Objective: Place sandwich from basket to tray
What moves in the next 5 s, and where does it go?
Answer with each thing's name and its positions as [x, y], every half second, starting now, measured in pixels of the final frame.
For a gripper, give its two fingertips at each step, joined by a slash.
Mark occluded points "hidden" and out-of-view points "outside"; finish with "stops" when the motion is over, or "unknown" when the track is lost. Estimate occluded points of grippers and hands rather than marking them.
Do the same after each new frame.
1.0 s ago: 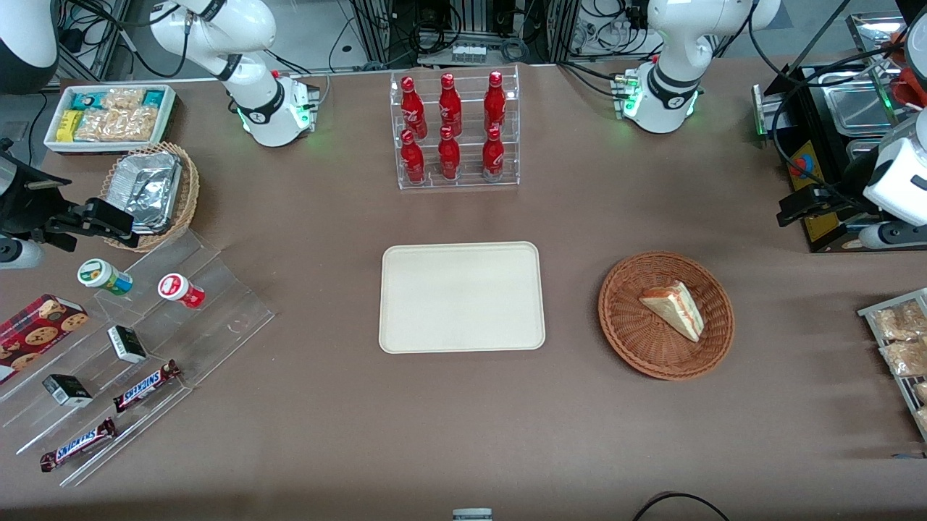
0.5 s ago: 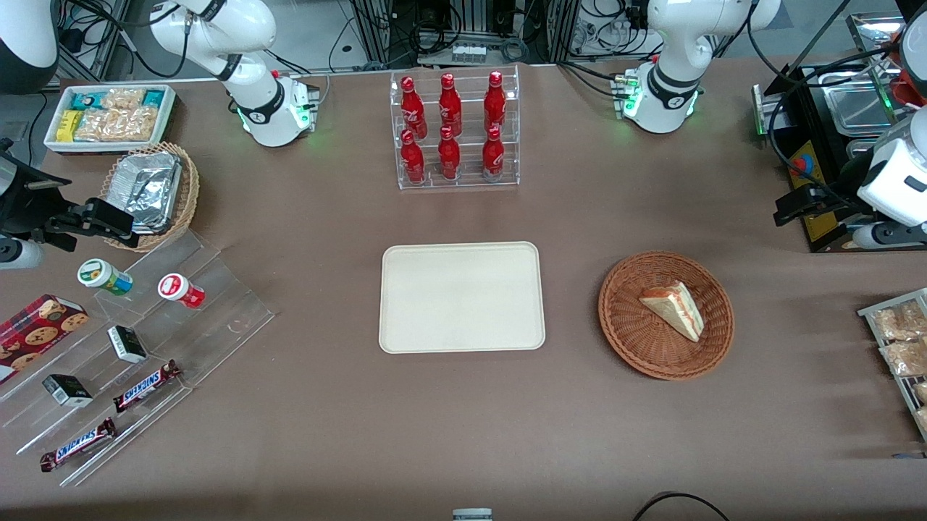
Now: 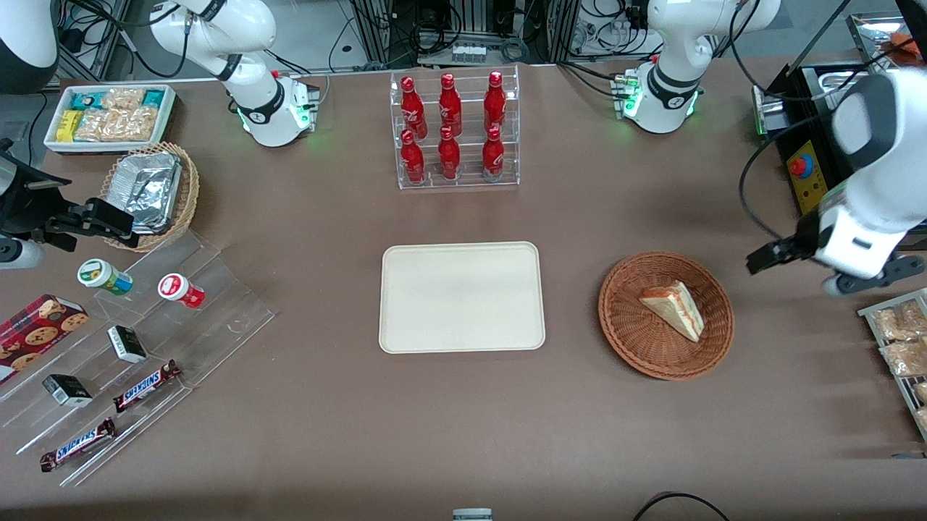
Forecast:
triangular sandwich: [674, 308] [674, 308] [674, 308] [674, 308] [674, 308] [675, 308] [653, 307] [599, 304] [511, 296] [469, 292] [465, 292]
gripper: [752, 268]/[798, 254] [695, 327]/[728, 303] [684, 328]/[714, 303] [676, 319]/[701, 292] [666, 311]/[691, 284] [670, 302]/[683, 288] [676, 291]/[683, 285] [610, 280]/[616, 277] [491, 274]/[498, 273] [465, 271]/[471, 271] [461, 275]/[473, 274]

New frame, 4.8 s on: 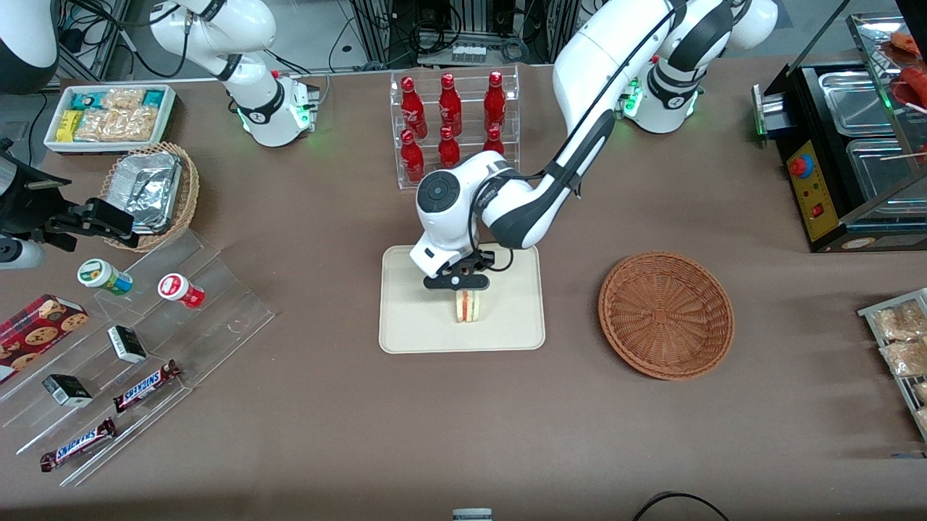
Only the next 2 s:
gripper: [466, 273]/[472, 273] [450, 279]/[478, 277] [545, 266]/[596, 252] [718, 217]/[783, 211] [768, 189]/[833, 191]

